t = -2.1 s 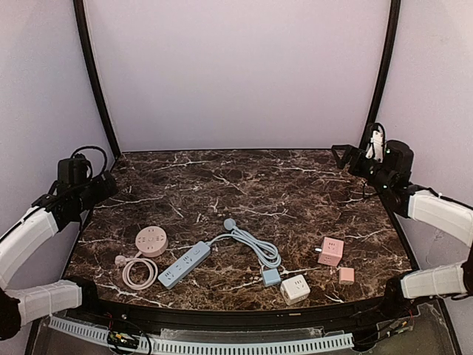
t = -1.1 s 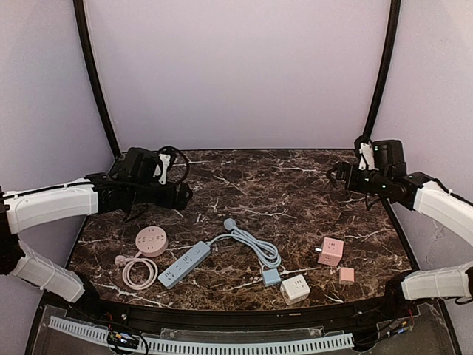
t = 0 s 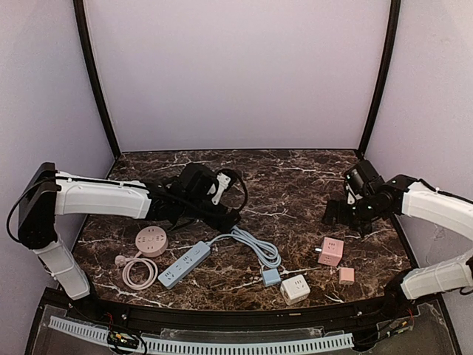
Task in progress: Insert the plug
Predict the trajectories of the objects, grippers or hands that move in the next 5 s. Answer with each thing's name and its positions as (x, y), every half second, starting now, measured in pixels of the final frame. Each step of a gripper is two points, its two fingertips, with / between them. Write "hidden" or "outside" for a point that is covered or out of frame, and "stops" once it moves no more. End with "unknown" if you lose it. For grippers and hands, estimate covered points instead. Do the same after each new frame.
pink cube socket adapter: (331, 251) (331, 251) (329, 249) (315, 236) (306, 229) (306, 229) (306, 229) (306, 229) (306, 229) (306, 229) (303, 225)
robot's left gripper: (215, 203)/(239, 219) (218, 201)/(241, 218) (219, 201)/(241, 217) (221, 203)/(243, 221) (236, 209)/(255, 227) (275, 208)/(289, 231) (293, 215)/(302, 238) (299, 215)/(306, 237) (300, 223)/(304, 239) (303, 222)/(307, 235) (299, 224)/(302, 239)
robot's right gripper: (323, 220)/(350, 227) (319, 241)/(348, 246) (320, 245)/(340, 248) (300, 227)/(319, 228) (291, 212)/(319, 212) (313, 198)/(342, 200) (325, 200)/(353, 204) (325, 204)/(353, 207) (324, 207)/(352, 211) (324, 207)/(351, 211) (322, 198)/(348, 202)

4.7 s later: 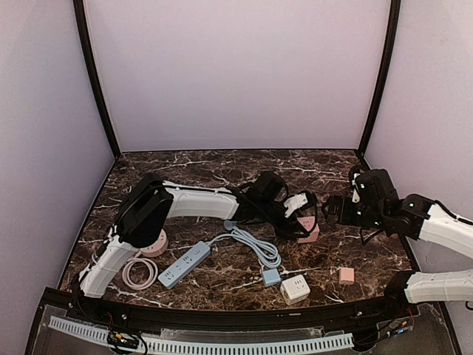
pink cube socket adapter: (307, 229) (300, 223) (293, 216) (287, 209) (284, 207) (281, 204) (280, 205) (283, 203) (288, 197) (291, 193) (292, 193)
robot's left gripper: (303, 222)/(307, 236) (297, 220)/(300, 235) (290, 205)/(293, 223) (283, 202)/(286, 222) (278, 199)/(282, 221) (275, 196)/(280, 218) (274, 196)/(279, 218) (248, 196)/(262, 228) (215, 211)/(235, 233) (185, 234)/(210, 251) (185, 242)/(205, 256)
robot's right gripper: (323, 207)/(351, 210) (319, 195)/(344, 199) (310, 190)/(331, 192) (293, 203)/(309, 206) (280, 202)/(294, 207) (275, 204)/(285, 210) (275, 206)/(283, 210) (278, 204)/(288, 206) (282, 201)/(293, 201) (285, 195)/(297, 193) (285, 196)/(297, 194)

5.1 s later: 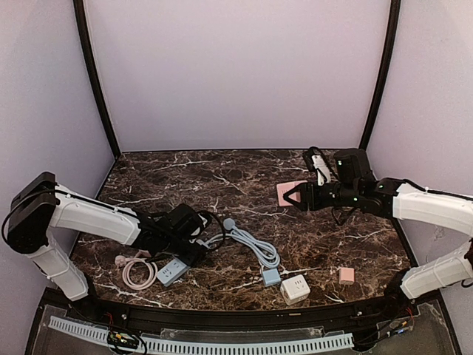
pink cube socket adapter: (292, 193) (293, 192) (296, 191) (299, 190) (297, 192) (287, 196) (266, 207) (244, 219) (239, 224) (235, 229) (235, 230)
blue power strip: (183, 263) (201, 253) (217, 231) (224, 219) (233, 243) stops
robot's left gripper: (188, 244)/(204, 255) (201, 243)/(212, 250) (237, 219)/(248, 223) (229, 211)/(240, 214) (236, 230)/(251, 239) (220, 229)/(242, 242) (195, 228)/(218, 242) (173, 223)/(200, 237) (164, 220)/(191, 232) stops
robot's right gripper: (285, 196)/(297, 194) (287, 195)/(300, 193) (289, 194)/(302, 192) (292, 193)/(305, 191) (290, 196)/(303, 193) (282, 198)/(294, 194) (259, 208)/(270, 198) (242, 226)/(253, 214) (235, 230)/(247, 218) (230, 235)/(243, 224) (231, 237)/(244, 226)

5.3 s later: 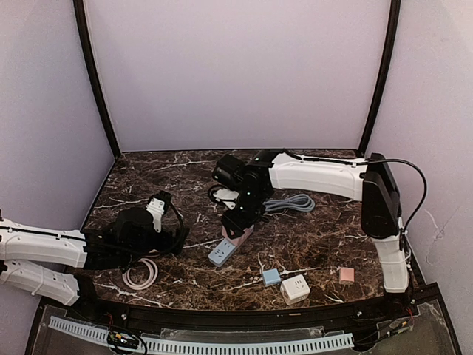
robot's left gripper: (161, 218)/(189, 230) (161, 218)/(189, 230) (161, 218)/(189, 230) (160, 219)/(188, 230) (160, 218)/(188, 230) (160, 220)/(188, 232) (162, 221)/(189, 234) (174, 229)/(199, 244) (188, 235)/(210, 251) (205, 247)/(225, 264) (217, 250)/(227, 258)
robot's right gripper: (231, 237)/(243, 226) (230, 237)/(243, 226) (230, 237)/(243, 226) (230, 237)/(243, 226) (230, 241)/(242, 229) (230, 241)/(242, 229) (230, 242)/(242, 230) (230, 240)/(242, 228) (223, 235)/(244, 216) (250, 213)/(276, 197) (258, 209)/(284, 195)

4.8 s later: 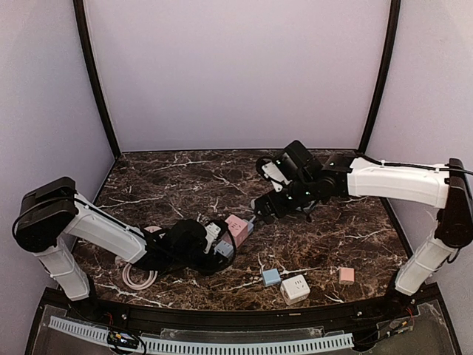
pink cube socket adapter: (234, 231) (242, 225) (258, 210) (269, 191) (270, 186) stops
blue power strip: (231, 243) (238, 238) (254, 222) (264, 203) (266, 197) stops
robot's left gripper: (215, 251)/(226, 260) (220, 247)/(231, 255) (239, 232)/(251, 239) (251, 211)/(263, 215) (252, 204)/(271, 211) (235, 191)/(261, 201) (198, 205)/(226, 217) (215, 237)/(235, 258) (249, 262)/(257, 287) (260, 268)/(267, 289) (268, 269)/(273, 281)
robot's right gripper: (256, 213)/(282, 198) (268, 201)/(295, 189) (282, 193)/(309, 185) (295, 182)/(323, 176) (295, 181)/(323, 176) (295, 180)/(323, 174) (292, 183)/(320, 177) (285, 189)/(312, 182) (293, 199)/(318, 193) (296, 204)/(321, 197) (296, 205)/(321, 198)

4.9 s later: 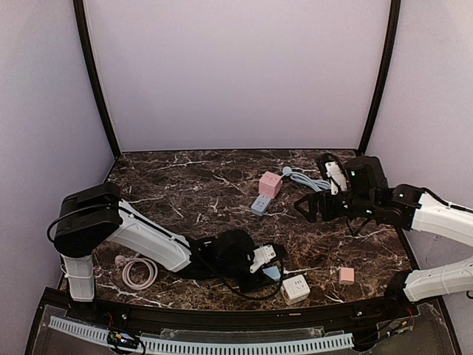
small blue charger plug: (272, 274) (257, 262) (229, 256) (227, 258) (227, 258) (227, 258) (227, 258) (228, 255) (236, 231) (243, 174) (240, 163)
robot's left gripper: (268, 270)/(273, 283) (249, 257)/(257, 268) (214, 252)/(237, 262) (230, 234)/(260, 248) (226, 238)/(249, 250) (223, 241)/(243, 252) (222, 249)/(237, 258) (225, 250)/(235, 256) (233, 225)/(244, 229) (239, 169)/(250, 166) (236, 162)/(243, 154)
robot's right gripper: (296, 204)/(321, 198) (294, 207)/(319, 200) (294, 208)/(318, 201) (297, 205)/(321, 198) (298, 207)/(322, 200) (298, 208)/(322, 200) (298, 207)/(321, 200) (298, 208)/(321, 200) (296, 205)/(319, 198) (267, 209)/(293, 202) (248, 185)/(272, 180)

